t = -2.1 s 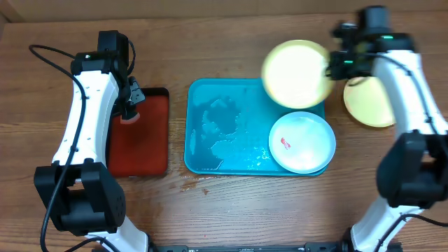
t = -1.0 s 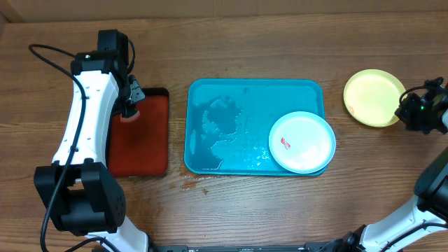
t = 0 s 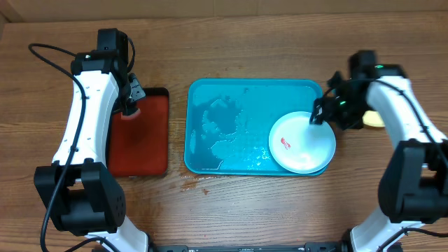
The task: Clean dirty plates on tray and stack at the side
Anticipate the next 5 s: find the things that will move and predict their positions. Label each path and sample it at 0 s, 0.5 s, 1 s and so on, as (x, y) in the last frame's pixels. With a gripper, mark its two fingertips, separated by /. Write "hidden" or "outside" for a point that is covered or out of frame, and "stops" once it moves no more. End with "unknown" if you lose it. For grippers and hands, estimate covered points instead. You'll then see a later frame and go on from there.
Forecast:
light blue plate: (302, 142) (302, 142) (294, 142) (293, 141) (293, 141) (291, 142) (286, 142) (266, 129) (250, 122) stops
green and pink sponge: (130, 111) (130, 111) (130, 111) (130, 111) (130, 111) (130, 111) (130, 111) (131, 115) (134, 127) stops
robot's left gripper: (126, 104)/(126, 104) (126, 104)/(126, 104) (126, 104)/(126, 104) (126, 104)/(126, 104) (126, 104)/(126, 104) (126, 104)/(126, 104) (126, 104)/(126, 104) (128, 106)/(128, 106) (129, 122)/(129, 122) (138, 135)/(138, 135) (138, 138)/(138, 138)
robot's right gripper: (312, 123)/(337, 126) (312, 131)/(339, 130) (324, 135)/(327, 135) (307, 131)/(322, 131) (303, 119)/(318, 116) (304, 137)/(320, 133) (309, 136)/(315, 135) (293, 122)/(293, 122) (278, 123)/(278, 123) (276, 124)/(276, 124) (281, 127)/(281, 127)

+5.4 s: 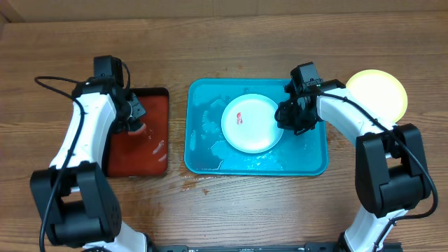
light blue plate: (253, 123) (243, 127) (241, 125) (239, 123) (236, 122) (232, 121) (229, 120) stops
green and pink sponge: (136, 126) (165, 106) (184, 111) (203, 115) (219, 119) (225, 120) (227, 118) (211, 104) (224, 113) (213, 117) (191, 99)
robot's left gripper: (132, 120)/(132, 120) (165, 105)/(165, 105) (220, 101)/(220, 101) (236, 114)/(236, 114) (217, 108)/(217, 108) (238, 107)/(238, 107) (225, 116)/(225, 116) (209, 98)/(209, 98) (229, 112)/(229, 112) (212, 118)/(212, 118) (186, 88)/(186, 88)
robot's right gripper: (282, 125)/(282, 125) (273, 126)/(273, 126) (269, 124)/(269, 124) (268, 124)/(268, 124) (268, 124)/(268, 124) (260, 125)/(260, 125) stops

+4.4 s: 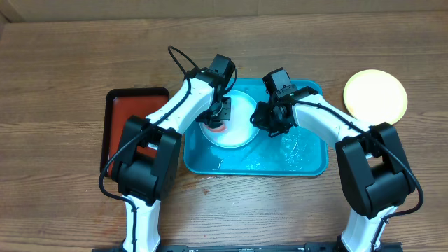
light blue plate: (229, 119) (229, 119) (229, 119) (229, 119) (229, 119) (230, 120) (245, 103) (255, 93) (243, 83) (260, 84) (327, 71)
green and pink sponge: (216, 122) (204, 97) (141, 106) (141, 124) (135, 130) (133, 127) stops
robot's left gripper: (214, 118)/(214, 118) (200, 89)/(200, 89) (138, 102)/(139, 102) (137, 122)/(137, 122) (128, 126)/(140, 120) (121, 86)/(133, 80) (91, 85)/(126, 70) stops
robot's right gripper: (260, 125)/(260, 125) (260, 125)/(261, 125) (261, 125)/(261, 125) (261, 125)/(261, 125) (260, 125)/(261, 125) (261, 125)/(261, 125) (276, 99)/(277, 99) (293, 89)/(293, 89) (259, 71)/(259, 71) (271, 81)/(271, 81) (337, 75)/(337, 75)

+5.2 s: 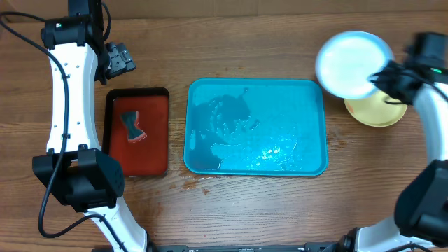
light blue plate: (354, 65) (363, 79) (373, 94) (375, 97) stops
robot's right gripper: (387, 85)/(387, 85) (414, 110)/(414, 110) (400, 108)/(407, 117) (376, 120)/(384, 132) (355, 122)/(382, 146) (331, 133)/(364, 146) (329, 134)/(362, 149) (332, 142)/(365, 147) (318, 148)/(350, 145) (318, 145)/(351, 141) (327, 141)/(362, 140)

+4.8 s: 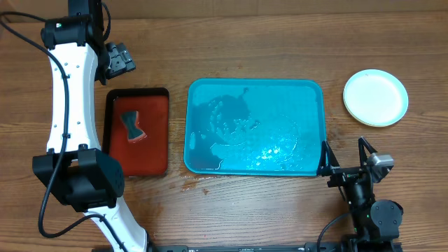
robot's left gripper: (89, 84)/(124, 69) (89, 84)/(124, 69) (89, 84)/(124, 69) (89, 84)/(124, 69) (90, 87)/(124, 72) (88, 71)/(125, 55) (101, 78)/(138, 68) (118, 118)/(153, 113) (123, 139)/(158, 137) (124, 147)/(159, 145) (117, 150)/(153, 146)

